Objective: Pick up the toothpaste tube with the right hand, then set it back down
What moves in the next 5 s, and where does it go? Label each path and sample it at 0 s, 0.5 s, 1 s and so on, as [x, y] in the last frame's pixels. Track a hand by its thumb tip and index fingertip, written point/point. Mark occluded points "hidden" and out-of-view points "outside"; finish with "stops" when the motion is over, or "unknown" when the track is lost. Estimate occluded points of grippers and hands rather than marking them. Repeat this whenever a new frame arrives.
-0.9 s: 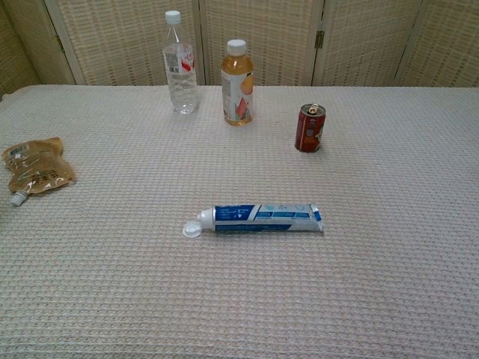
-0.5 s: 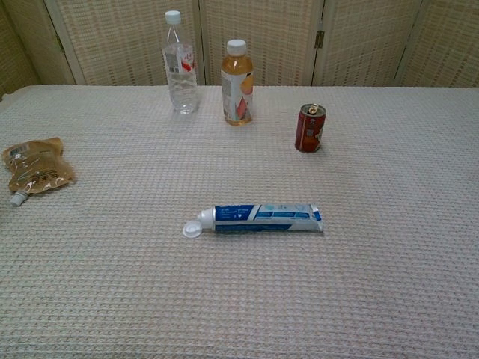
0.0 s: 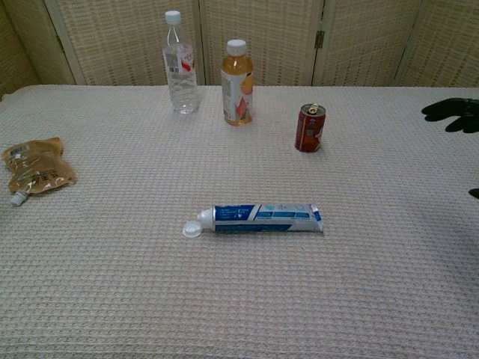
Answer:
blue and white toothpaste tube: [257, 218] [257, 218] [257, 218] [257, 218] [252, 218] [246, 197] [227, 164] [207, 168] [201, 179] [200, 185] [186, 177]
left hand: outside outside outside outside outside outside [42, 147]/[77, 29] [100, 153]/[140, 31] [116, 151]/[156, 28] [113, 143]/[152, 16] [96, 61]/[151, 4]
right hand: [469, 192]/[423, 111] [318, 223]/[277, 153] [271, 236]/[241, 187] [258, 232]/[240, 203] [252, 228]/[240, 205] [242, 204]/[234, 179] [225, 171]/[222, 139] [208, 177]/[204, 141] [201, 188]/[196, 150] [204, 195]/[197, 157] [190, 190]/[185, 150]

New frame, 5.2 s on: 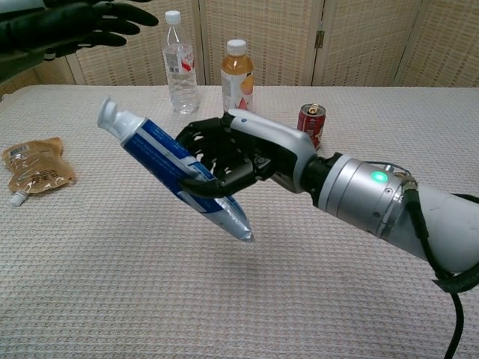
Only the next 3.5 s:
blue and white toothpaste tube: [177, 170] [153, 162] [140, 157] [134, 162] [149, 172] [197, 194] [222, 208] [222, 210]
left hand: [86, 9]/[152, 0] [105, 6]/[173, 33] [112, 21]/[177, 45] [120, 41]/[181, 57] [107, 33]/[170, 47] [74, 34]/[130, 41] [30, 45]/[82, 44] outside
right hand: [180, 184]/[177, 144] [158, 178]/[157, 136] [143, 172]/[144, 132] [135, 174]/[136, 135] [148, 181]/[147, 145] [195, 201]/[187, 173] [243, 176]/[214, 153] [374, 112]/[325, 99]

